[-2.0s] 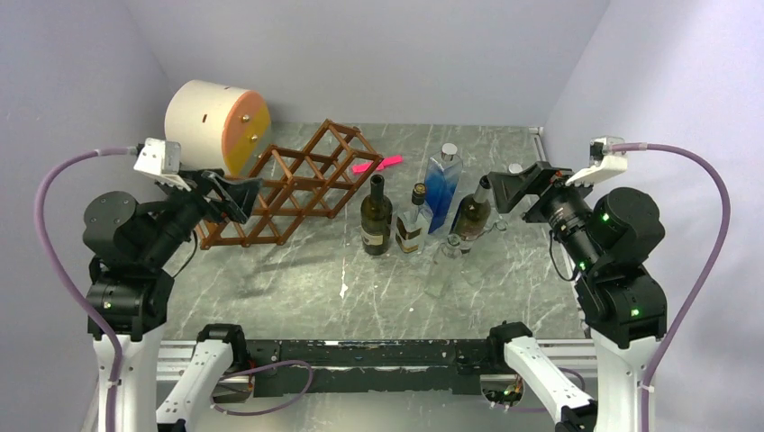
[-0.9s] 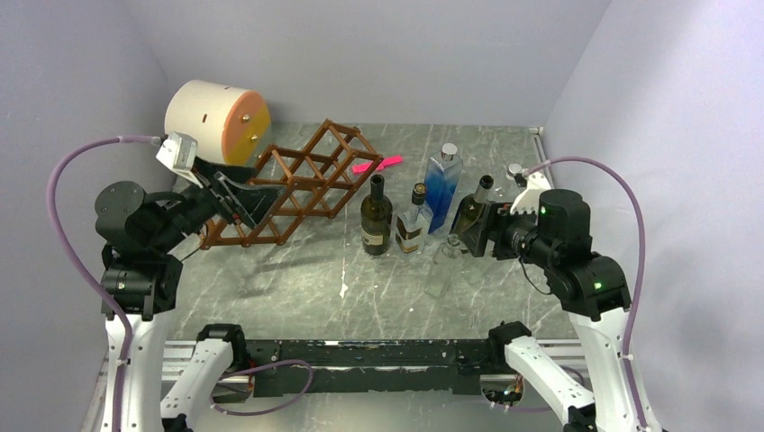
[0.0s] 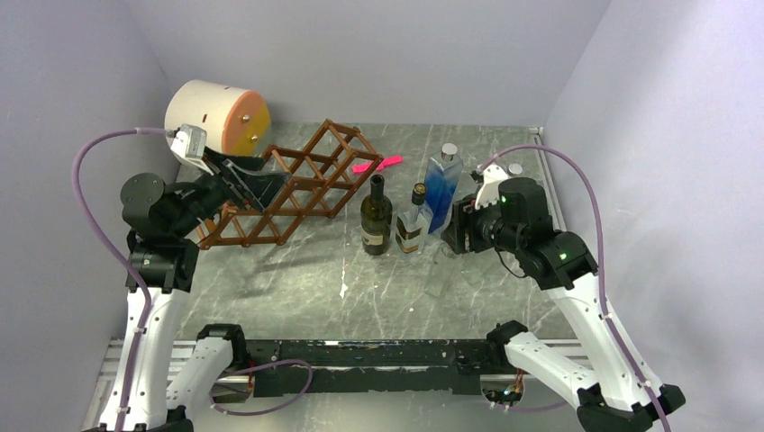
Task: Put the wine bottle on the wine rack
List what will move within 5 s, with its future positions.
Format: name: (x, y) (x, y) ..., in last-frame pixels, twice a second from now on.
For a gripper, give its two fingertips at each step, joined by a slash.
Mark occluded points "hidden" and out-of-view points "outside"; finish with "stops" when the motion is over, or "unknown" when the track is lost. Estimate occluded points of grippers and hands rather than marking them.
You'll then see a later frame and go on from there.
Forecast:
clear glass wine bottle: (443, 268) (443, 268) (443, 268) (426, 253) (392, 260) (373, 261) (368, 262) (368, 262) (372, 234) (364, 212) (348, 206)
robot's left gripper: (263, 159)/(288, 172) (266, 156)/(291, 169) (266, 158)/(291, 172) (284, 173)/(304, 193) (332, 215)/(344, 244) (361, 242)/(373, 273) (368, 251)/(375, 285) (375, 263)/(376, 283) (374, 227)/(379, 251) (355, 201)/(360, 226) (340, 190)/(345, 214)
robot's right gripper: (442, 234)/(463, 228) (433, 240)/(450, 231) (435, 238)/(444, 233) (427, 239)/(436, 233) (393, 227)/(401, 222) (377, 220)/(384, 215) (372, 225)/(378, 219) (371, 222)/(376, 216) (382, 201)/(404, 184) (375, 206)/(398, 191) (365, 209)/(386, 194)

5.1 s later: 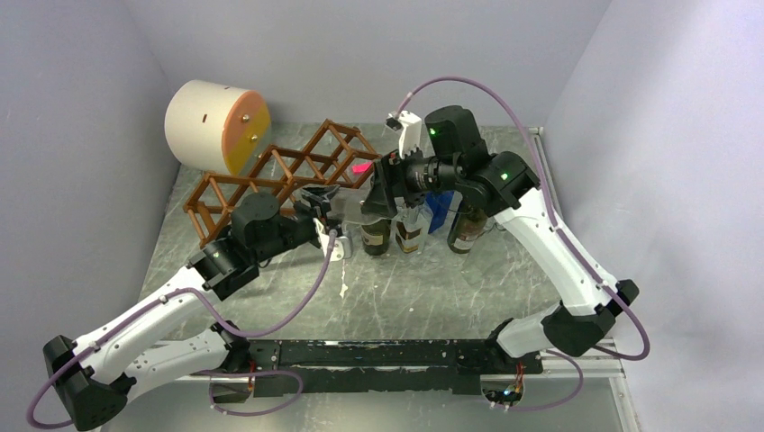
clear glass wine bottle: (346, 205) (335, 202) (333, 202) (334, 200) (337, 189) (337, 193) (326, 228) (316, 263) (308, 254) (300, 247) (288, 239)
robot's left gripper: (340, 189)/(344, 212) (337, 186)/(341, 209) (335, 185)/(339, 208) (333, 180)/(338, 202) (323, 166)/(338, 203) (292, 168)/(321, 206) (235, 120)/(286, 145) (246, 124)/(289, 131) (200, 154)/(235, 145) (202, 187)/(229, 176) (210, 194)/(236, 183)
robot's right gripper: (363, 209)/(384, 194) (352, 213)/(367, 201) (349, 213)/(365, 199) (349, 212)/(364, 199) (351, 204)/(369, 193) (348, 200)/(365, 188) (329, 253)/(345, 236) (320, 280)/(336, 263) (312, 275)/(329, 261) (301, 267)/(318, 254) (285, 259)/(303, 248)

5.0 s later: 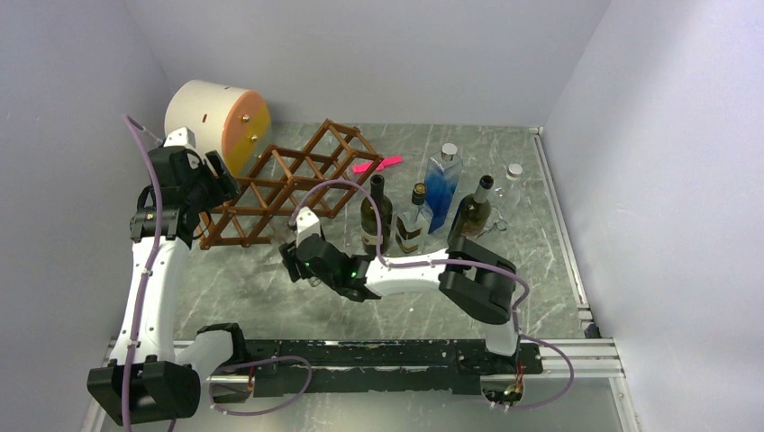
clear glass wine bottle: (288, 239) (278, 228) (271, 220) stops
robot's left gripper: (210, 194)/(236, 183) (213, 196)/(239, 186) (216, 197)/(241, 188) (217, 199)/(242, 189) (213, 200)/(239, 190) (210, 197)/(237, 188) (210, 197)/(237, 188) (214, 197)/(240, 188) (212, 195)/(238, 186) (206, 188)/(234, 179) (225, 175)/(259, 178)
robot's right gripper: (285, 260)/(303, 248) (274, 247)/(293, 237) (267, 238)/(285, 228) (264, 233)/(283, 225) (259, 236)/(287, 224) (263, 231)/(291, 221) (267, 244)/(290, 236) (269, 236)/(288, 233) (265, 240)/(289, 235) (260, 237)/(286, 228) (287, 188)/(319, 180)

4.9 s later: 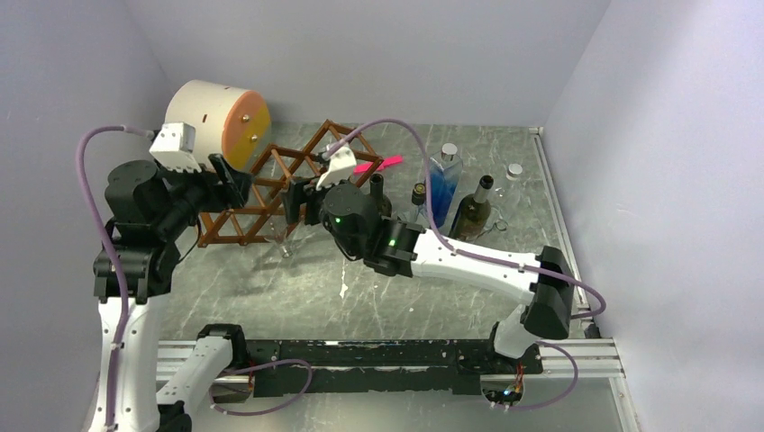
dark green wine bottle: (376, 221) (376, 221) (376, 221) (374, 221) (372, 223) (364, 222) (355, 221) (346, 222) (337, 221) (328, 220) (326, 215)
robot's left gripper: (221, 175)/(253, 175) (256, 187)/(287, 202) (267, 186)/(296, 201) (287, 182)/(313, 197) (318, 204)/(336, 227) (341, 214)/(354, 241) (345, 206)/(359, 236) (352, 219)/(361, 252) (353, 225)/(357, 255) (328, 205)/(338, 238) (311, 187)/(314, 217)
robot's right gripper: (282, 191)/(313, 183) (350, 171)/(383, 169) (366, 172)/(393, 171) (368, 188)/(379, 185) (367, 191)/(378, 186) (362, 183)/(372, 178) (361, 180)/(371, 175) (350, 186)/(359, 179) (350, 194)/(357, 185) (351, 195)/(370, 171) (350, 195)/(372, 172)

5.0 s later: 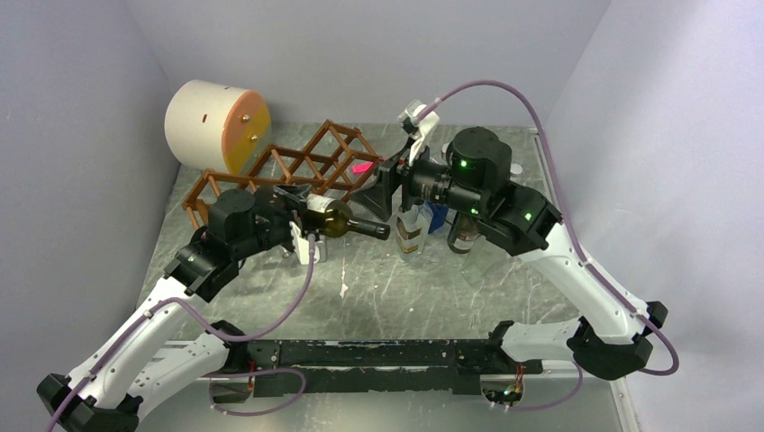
dark green wine bottle: (326, 215) (320, 211) (314, 207) (311, 202) (311, 195) (326, 186) (337, 197) (345, 233) (350, 229) (350, 223) (346, 221)
robot's left gripper: (311, 188)/(315, 219) (312, 179)/(312, 207) (313, 179)/(312, 206) (313, 179)/(311, 206) (312, 178)/(311, 210) (315, 175)/(316, 208) (300, 168)/(321, 206) (274, 160)/(311, 169) (281, 172)/(317, 179) (276, 172)/(312, 177) (274, 181)/(310, 186)
robot's right gripper: (351, 193)/(373, 170) (353, 230)/(371, 208) (343, 240)/(357, 221) (346, 237)/(353, 228) (346, 237)/(353, 228) (361, 222)/(370, 214) (373, 237)/(381, 230) (379, 266)/(386, 258) (378, 263)/(387, 257) (371, 258)/(380, 253) (363, 257)/(372, 251)

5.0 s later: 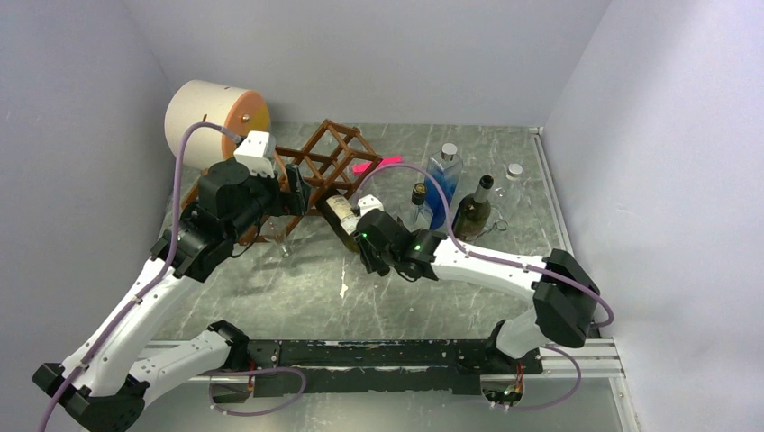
dark green wine bottle: (346, 221) (336, 218) (326, 206) (317, 193) (313, 187) stops
robot's left gripper: (274, 181)/(310, 187) (269, 172)/(307, 177) (271, 172)/(309, 177) (270, 173)/(308, 178) (269, 173)/(306, 178) (268, 174)/(306, 178) (259, 168)/(298, 172) (242, 164)/(283, 172) (257, 168)/(295, 179) (271, 168)/(307, 181) (305, 184)/(334, 204)
robot's right gripper: (363, 257)/(373, 252) (348, 247)/(357, 241) (336, 235)/(344, 229) (333, 229)/(342, 224) (329, 222)/(338, 216) (319, 207)/(332, 199) (312, 197)/(332, 186) (336, 173)/(360, 164) (400, 161)/(430, 159) (407, 189)/(428, 187) (407, 192)/(418, 189)

